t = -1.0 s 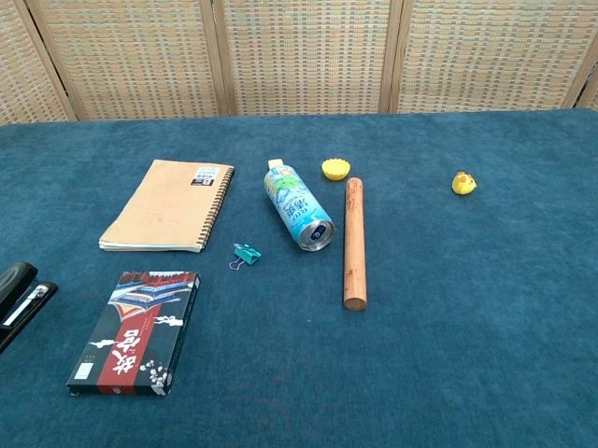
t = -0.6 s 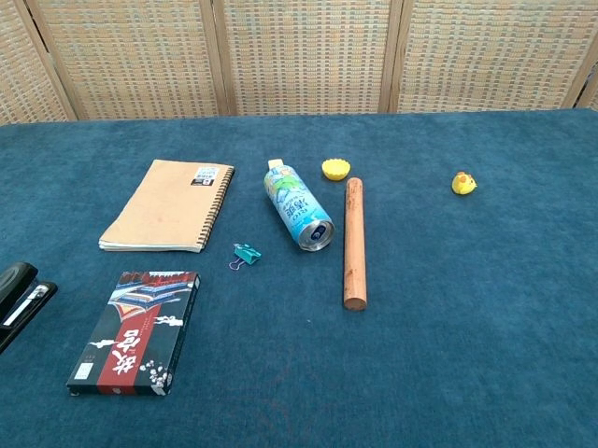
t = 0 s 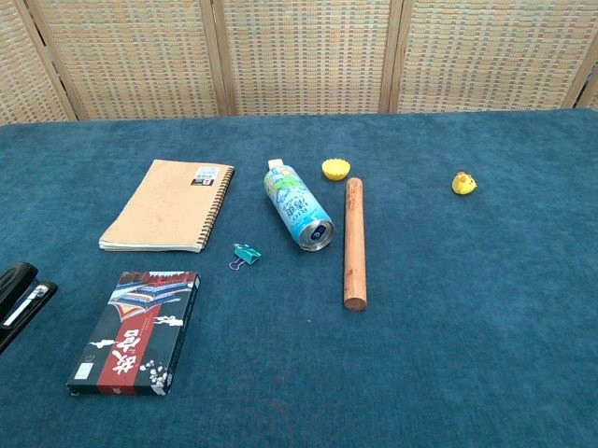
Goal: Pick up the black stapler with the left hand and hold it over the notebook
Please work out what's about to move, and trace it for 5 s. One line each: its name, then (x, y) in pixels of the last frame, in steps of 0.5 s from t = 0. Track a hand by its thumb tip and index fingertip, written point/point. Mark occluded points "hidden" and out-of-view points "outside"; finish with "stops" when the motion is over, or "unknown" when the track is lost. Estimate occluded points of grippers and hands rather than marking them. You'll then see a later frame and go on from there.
black stapler: (11, 307) (9, 309) (21, 320) (21, 320) (21, 320) (25, 307) (41, 238) (98, 177) (147, 185) (158, 197) (158, 197)
five-fingered robot hand: outside (0, 355)/(37, 236) (20, 363)/(97, 243) (3, 352)/(88, 240) (4, 353)/(71, 291) (21, 341)/(52, 317) (38, 268)/(68, 246) (98, 200)/(121, 183) (148, 207)/(176, 186) (148, 219)/(216, 166) (141, 211)/(220, 137)

